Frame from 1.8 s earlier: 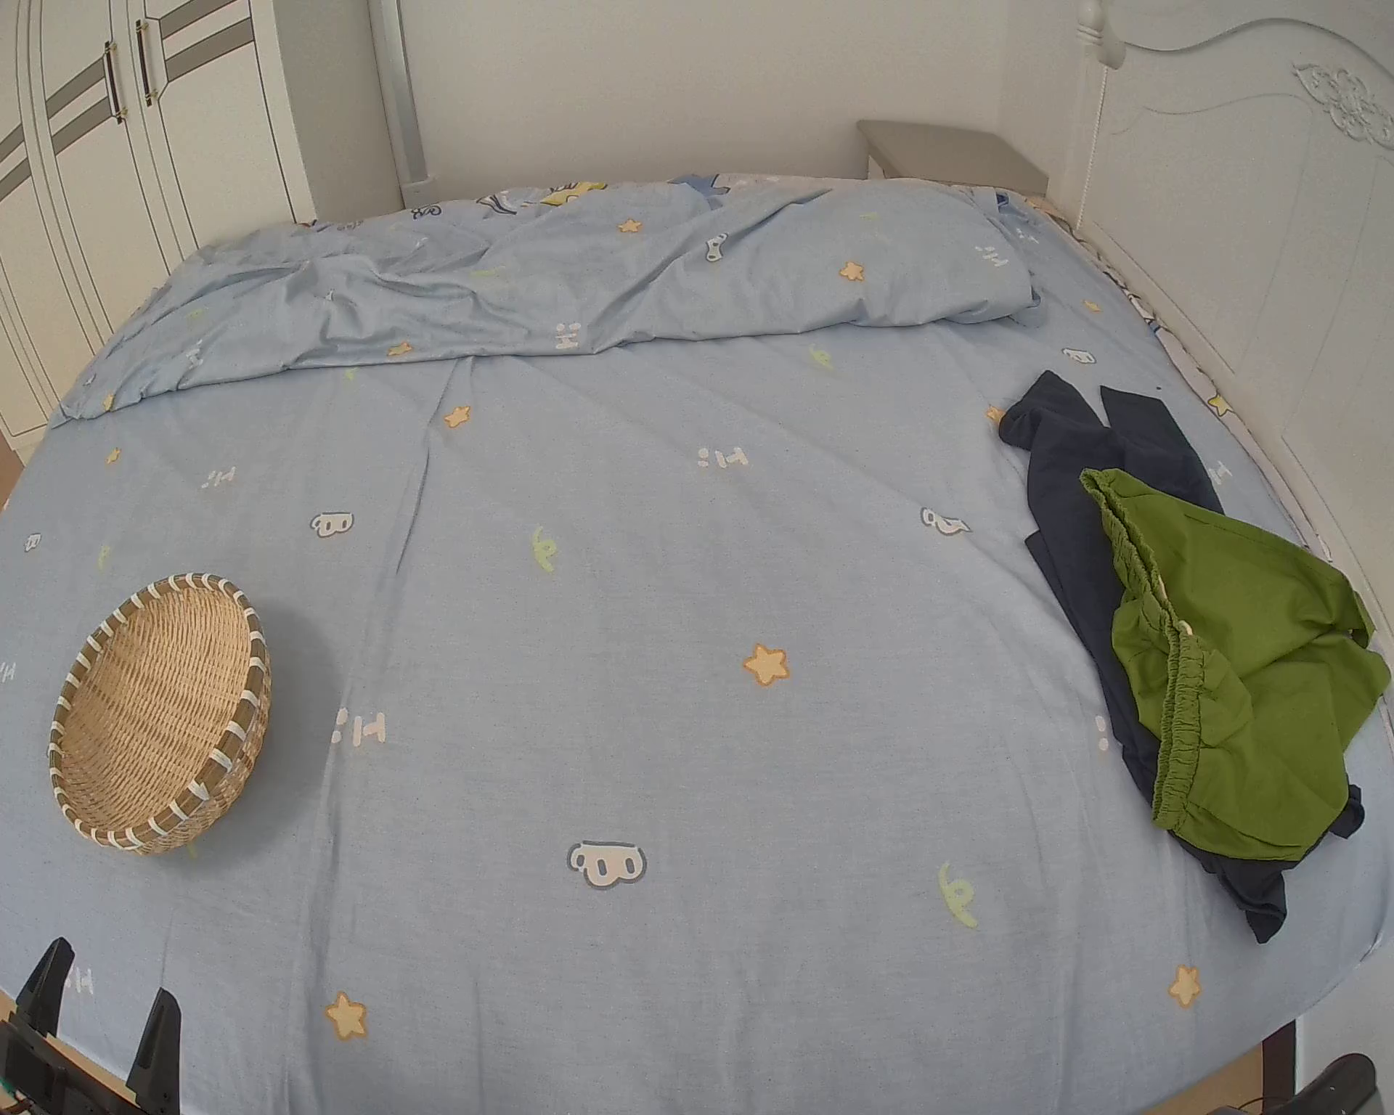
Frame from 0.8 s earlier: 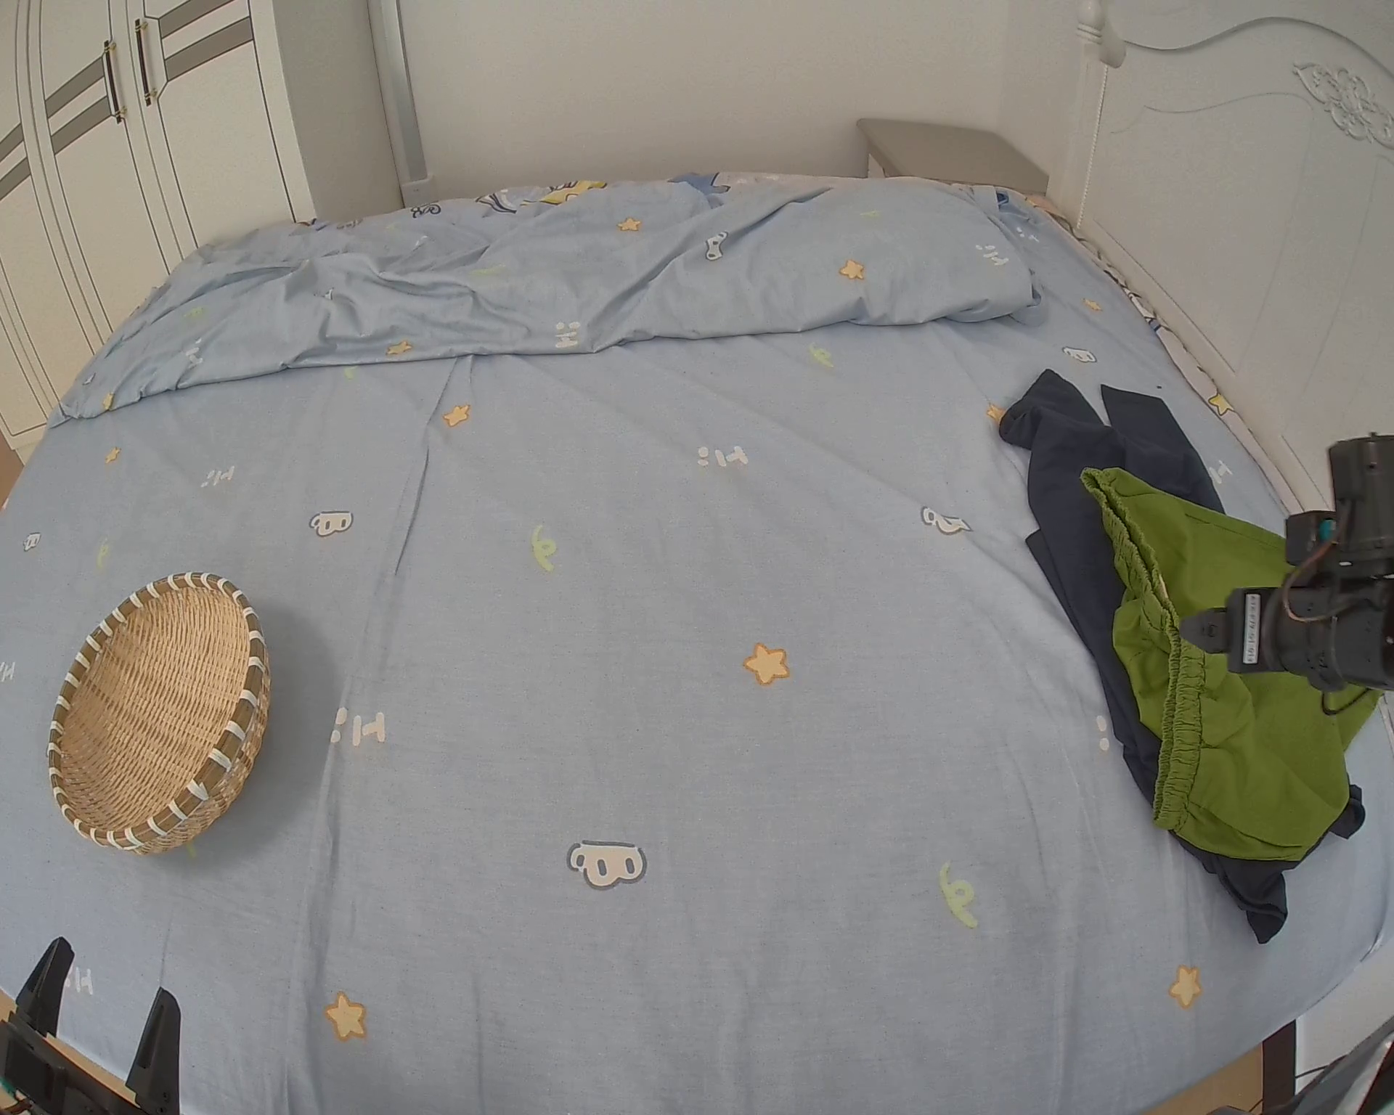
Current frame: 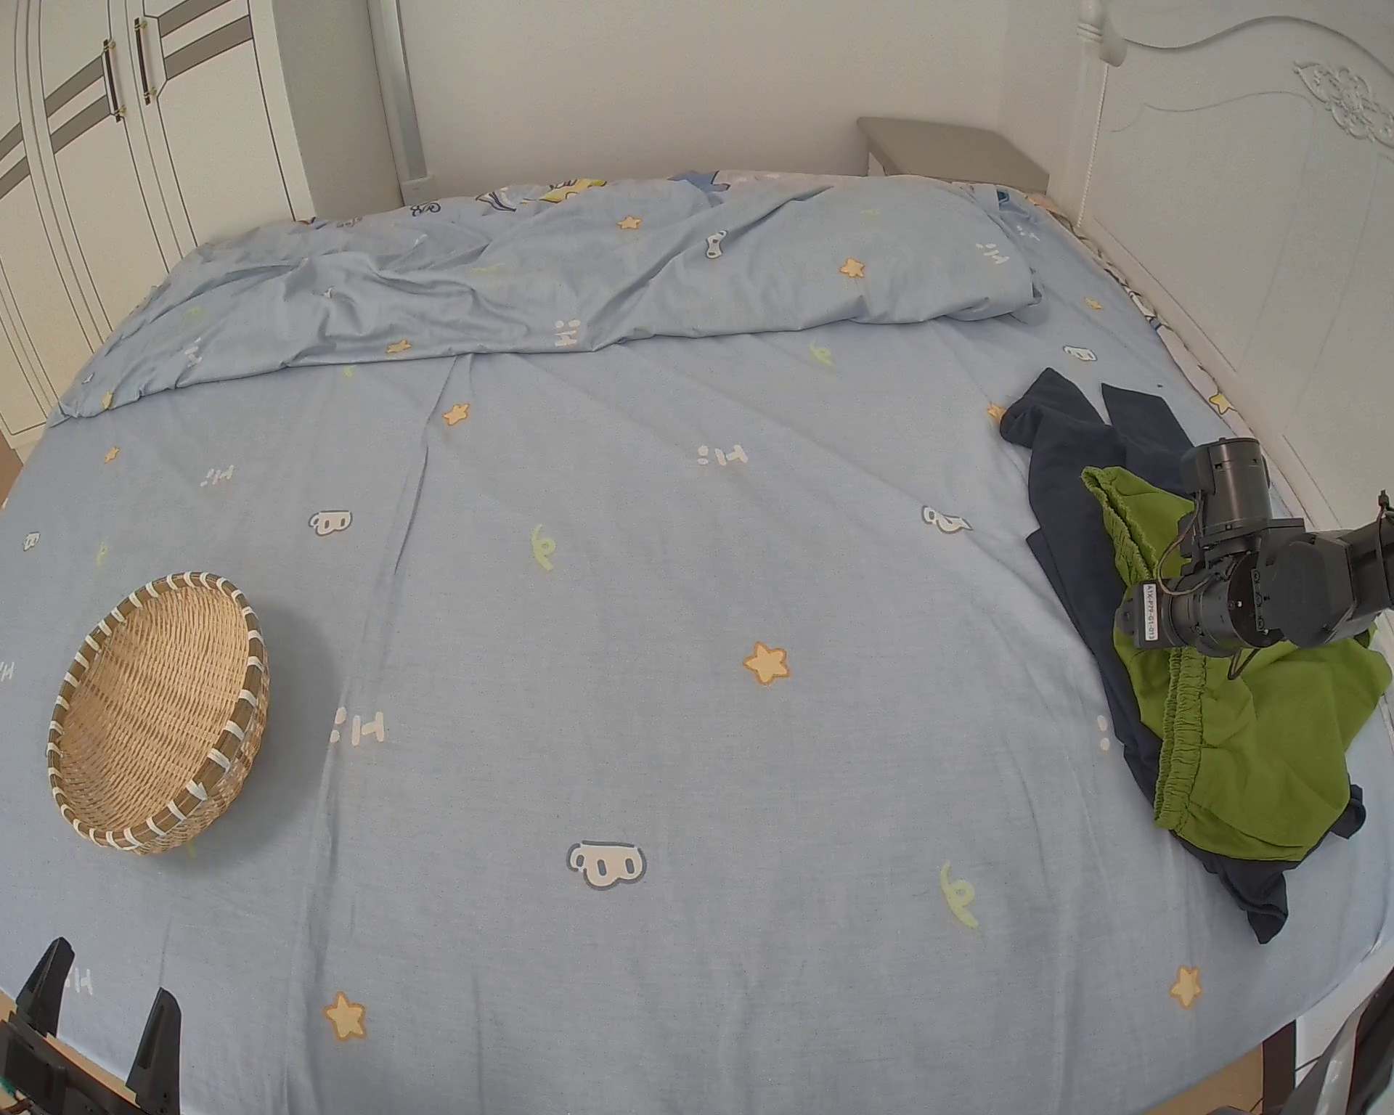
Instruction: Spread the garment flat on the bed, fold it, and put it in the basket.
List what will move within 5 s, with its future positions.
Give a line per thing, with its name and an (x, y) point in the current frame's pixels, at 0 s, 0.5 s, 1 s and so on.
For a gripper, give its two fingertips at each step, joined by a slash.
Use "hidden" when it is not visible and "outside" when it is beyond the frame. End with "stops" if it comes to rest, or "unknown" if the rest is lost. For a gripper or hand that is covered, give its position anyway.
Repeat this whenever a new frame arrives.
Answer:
green shorts: (1239, 664) (1241, 662) (1237, 660) (1043, 685) (850, 710) (813, 752) (773, 767) stops
robot's left gripper: (61, 934)/(159, 987) (61, 934)/(159, 987) (61, 934)/(159, 987) (61, 934)/(159, 987) (61, 934)/(159, 987) (61, 934)/(159, 987) (62, 934)/(160, 988) (41, 910)/(126, 980) (174, 863)/(221, 944) (380, 868)/(431, 900) (455, 895)/(498, 903)
robot's right gripper: (1116, 622)/(1196, 612) (1152, 609)/(1163, 608) (1118, 591)/(1129, 593) (962, 463)/(976, 469) (614, 453)/(634, 462) (479, 531)/(577, 561) (477, 622)/(634, 645) (717, 587)/(855, 634) (949, 626)/(1039, 669) (1045, 646)/(1112, 682) (1079, 679)/(1139, 701)

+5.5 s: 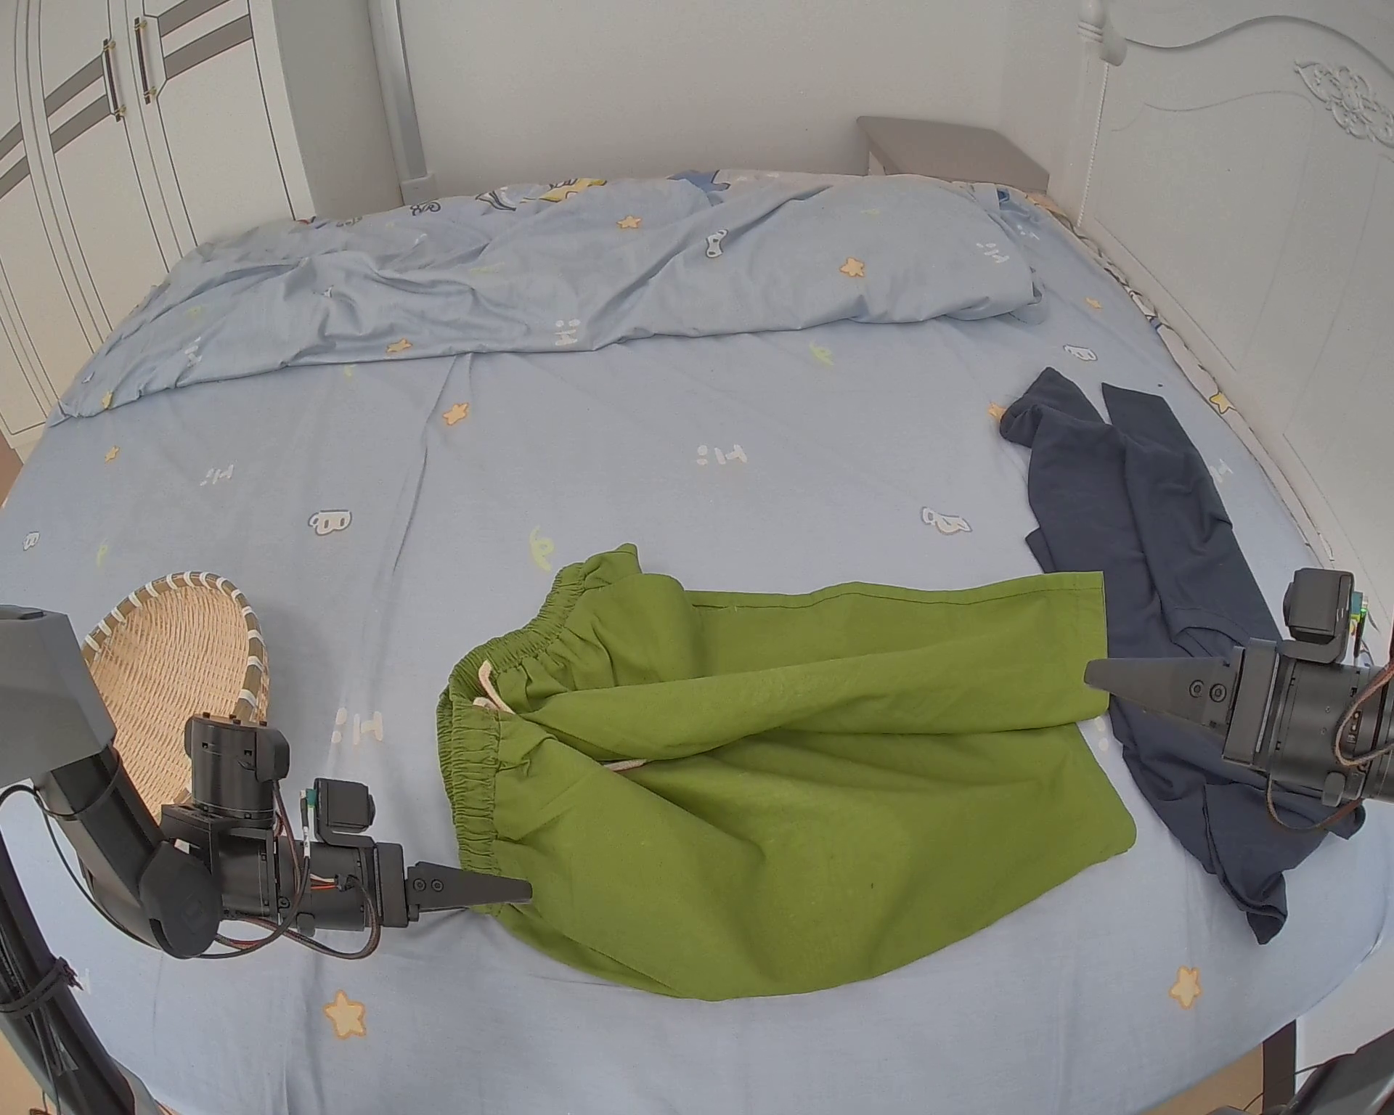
green shorts: (773, 767) (769, 767) (744, 773) (720, 781) (717, 784) (717, 784) (717, 784) (719, 780) (731, 834) (740, 881) (747, 904)
robot's left gripper: (476, 888)/(517, 882) (494, 893)/(498, 893) (396, 919)/(399, 918) (344, 922)/(347, 920) (345, 922)/(348, 920) (346, 923)/(349, 921) (347, 925)/(350, 923) (344, 924)/(347, 922) (351, 964)/(354, 961) (343, 1044)/(348, 1043) (342, 1078)/(347, 1077)
robot's right gripper: (1082, 676)/(1140, 696) (1081, 681)/(1139, 700) (1075, 736)/(1135, 748) (1079, 889)/(1136, 892) (1059, 896)/(1100, 901) (1016, 892)/(1051, 897) (1005, 905)/(1036, 913) (1047, 904)/(1050, 905) (1065, 941)/(1068, 942) (1086, 1024)/(1088, 1025) (1096, 1044)/(1100, 1043)

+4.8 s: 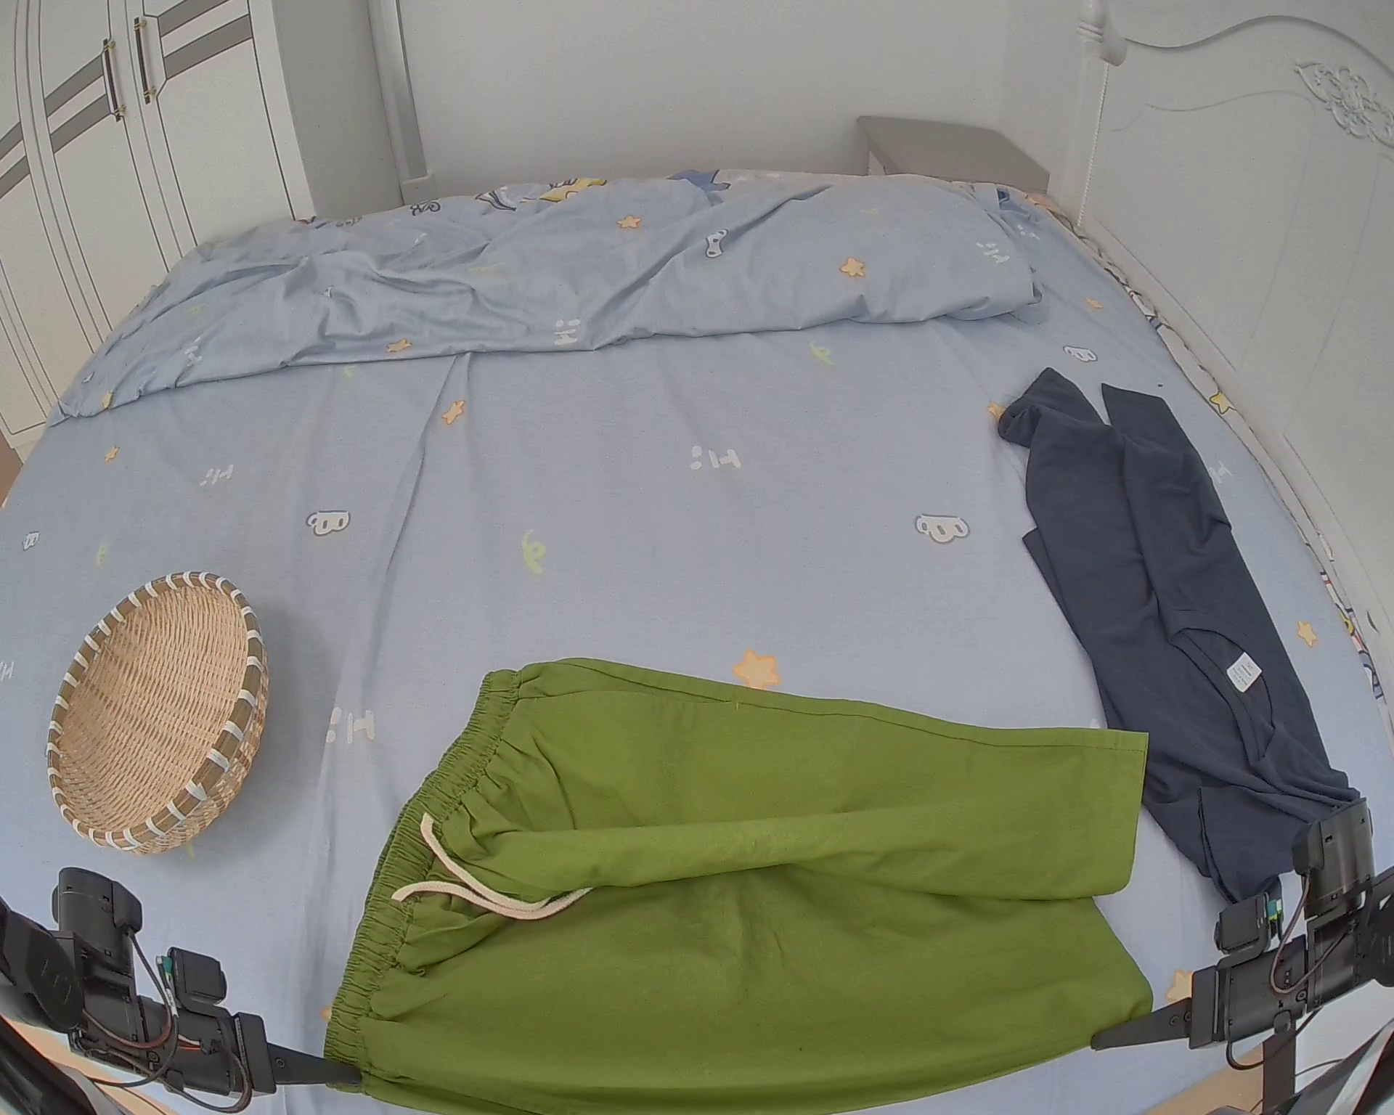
robot's left gripper: (340, 1066)/(345, 1065) (330, 1084)/(368, 1081) (322, 1074)/(376, 1071) (264, 888)/(312, 872) (363, 649)/(426, 612) (453, 673)/(523, 640) (486, 706)/(552, 669) (513, 695)/(519, 691) (487, 681)/(493, 677) stops
robot's right gripper: (1093, 1039)/(1097, 1039) (1089, 1053)/(1098, 1052) (1070, 1050)/(1118, 1045) (1134, 878)/(1179, 872) (1167, 605)/(1209, 617) (1140, 608)/(1185, 620) (1135, 615)/(1180, 628) (1137, 632)/(1183, 646) (1121, 701)/(1170, 719) (1080, 744)/(1133, 756) (1098, 752)/(1102, 753)

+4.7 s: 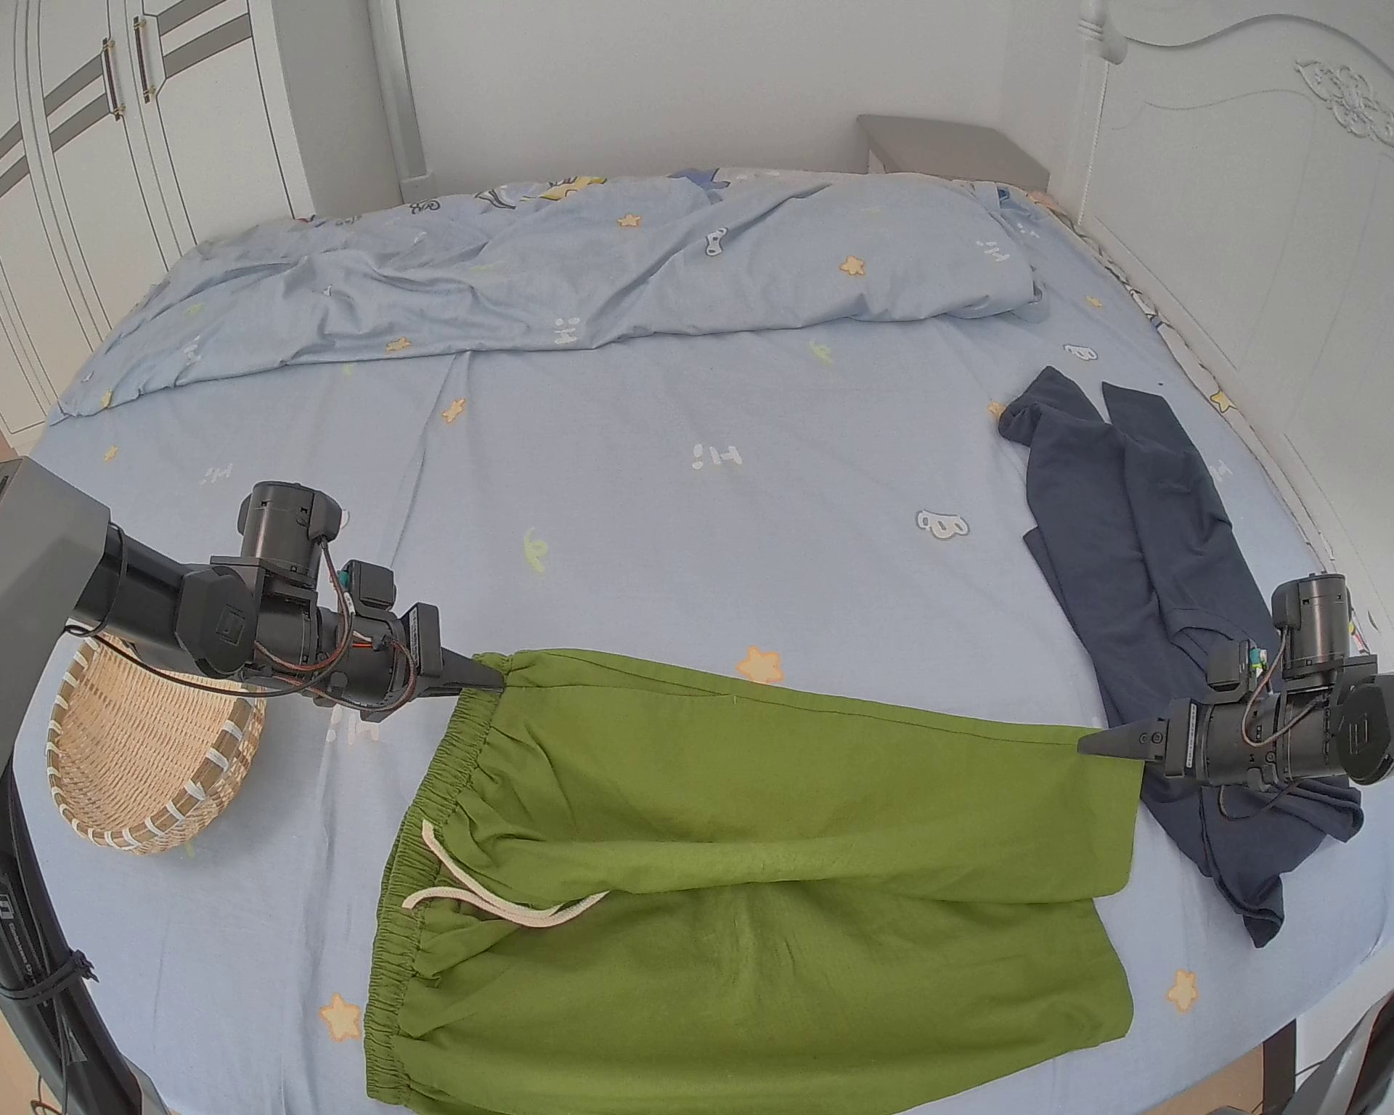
green shorts: (745, 899) (743, 897) (746, 848) (742, 811) (734, 790) (733, 795) (735, 806) stops
robot's left gripper: (485, 677)/(491, 673) (481, 675)/(487, 670) (426, 636)/(432, 631) (392, 608)/(398, 603) (361, 583)/(366, 578) (365, 593)/(371, 588) (364, 603)/(381, 589) (359, 605)/(415, 564) (353, 722)/(410, 672) (358, 977)/(414, 944) (359, 1037)/(421, 1027)
robot's right gripper: (1076, 747)/(1121, 757) (1098, 748)/(1102, 749) (1089, 597)/(1093, 598) (1039, 475)/(1044, 477) (967, 442)/(973, 443) (937, 443)/(942, 444) (920, 458)/(932, 460) (899, 440)/(966, 456) (970, 531)/(1041, 559) (1063, 706)/(1128, 724) (1119, 717)/(1177, 732)

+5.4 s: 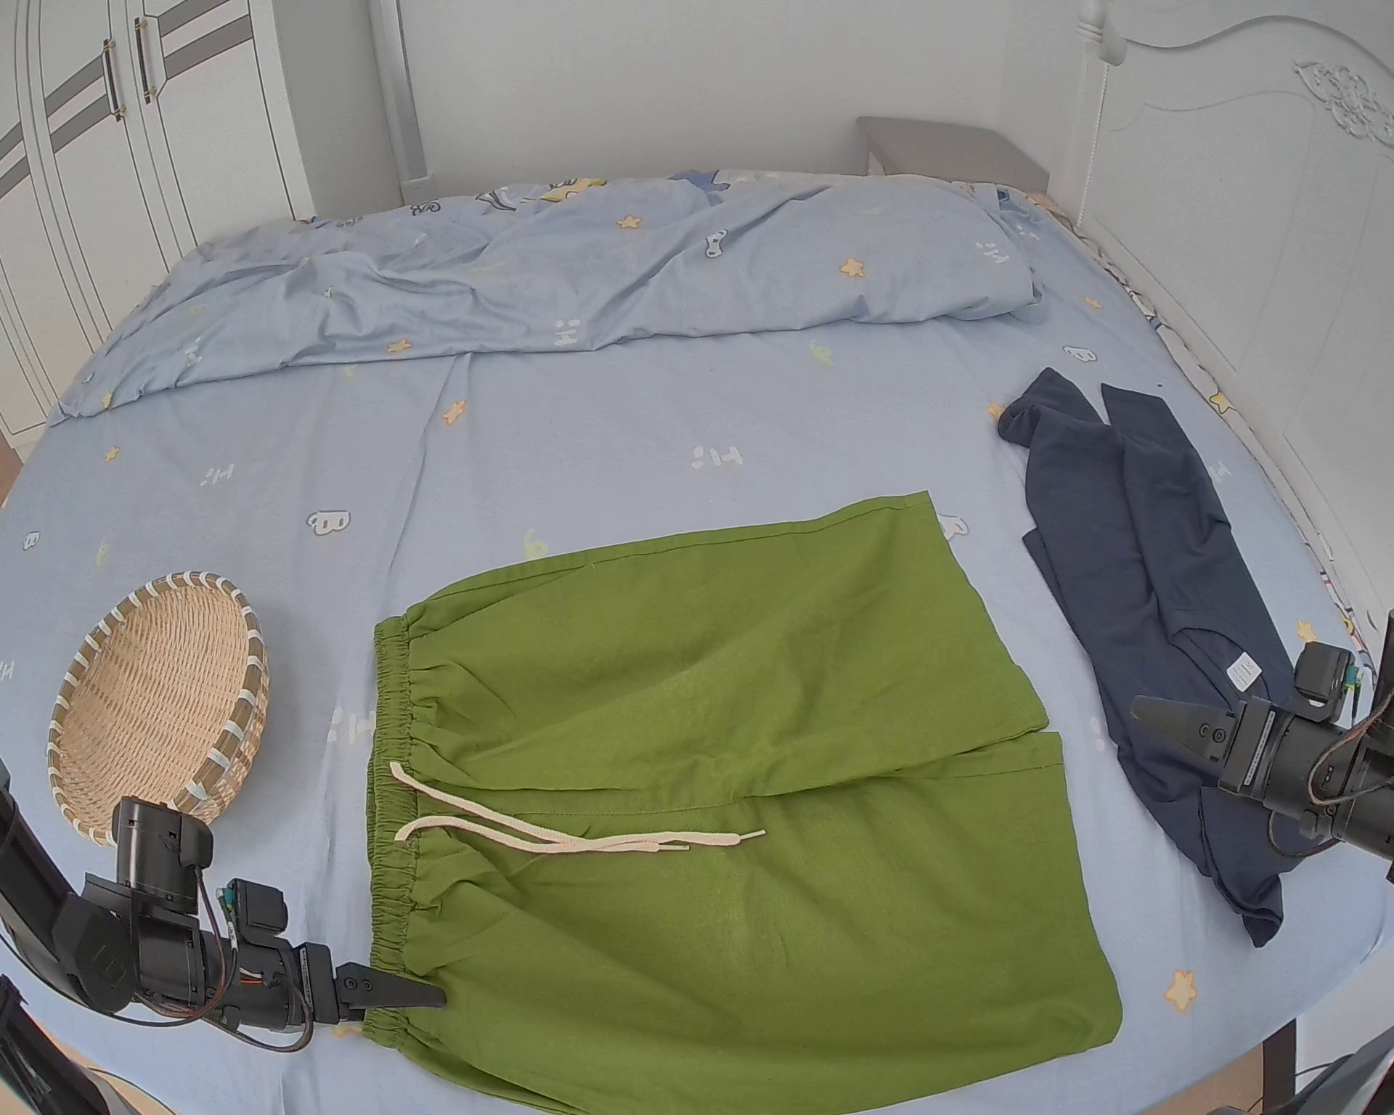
green shorts: (736, 810) (736, 811) (735, 817) (732, 817) (732, 817) (732, 818) (733, 824) (735, 838) (735, 825) (732, 770) (730, 714)
robot's left gripper: (373, 1003)/(433, 989) (401, 1017)/(409, 1016) (393, 1041)/(398, 1040) (370, 1024)/(375, 1022) (371, 1026)/(376, 1024) (371, 1026)/(376, 1025) (366, 1025)/(372, 1023) (362, 1060)/(367, 1058) (348, 1078)/(353, 1076) (316, 1003)/(321, 998) (301, 801)/(306, 793)
robot's right gripper: (1128, 709)/(1185, 725) (1128, 715)/(1185, 731) (1096, 899)/(1152, 898) (1062, 1019)/(1119, 1007) (1033, 1037)/(1081, 1025) (1033, 1032)/(1070, 1027) (1067, 1043)/(1070, 1043) (1084, 1077)/(1087, 1077) (1092, 1057)/(1095, 1056) (1129, 879)/(1132, 879) (1117, 637)/(1119, 640)

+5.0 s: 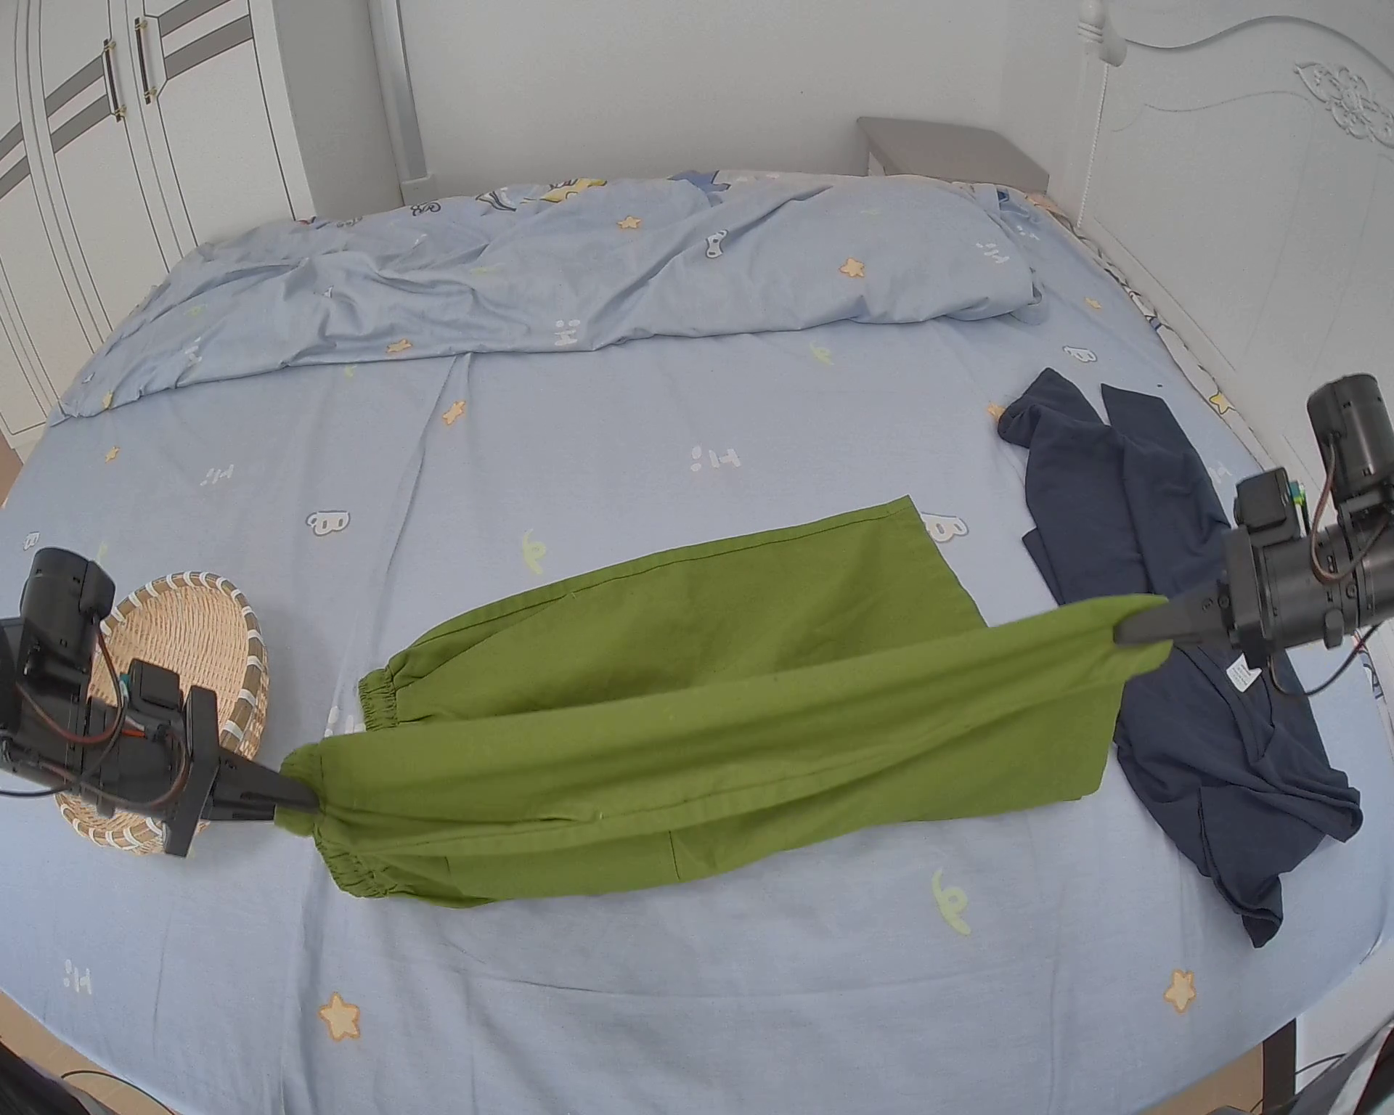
green shorts: (730, 714) (720, 690) (715, 670) (713, 651) (712, 652) (707, 671) (704, 683) (701, 688) (697, 684) stops
robot's left gripper: (301, 801)/(306, 793) (327, 717)/(331, 709) (330, 672)/(335, 664) (333, 636)/(337, 628) (336, 664)/(341, 656) (351, 679)/(356, 672) (349, 688)/(355, 679) (341, 714)/(391, 634) (364, 675)/(411, 585) (370, 612)/(399, 519) (360, 638)/(388, 549)
robot's right gripper: (1117, 637)/(1119, 640) (1044, 515)/(1047, 517) (1024, 488)/(1027, 490) (1007, 454)/(1009, 456) (981, 452)/(984, 454) (969, 486)/(972, 487) (948, 514)/(960, 519) (917, 529)/(967, 552) (914, 531)/(965, 554) (921, 513)/(971, 540) (921, 534)/(971, 560)

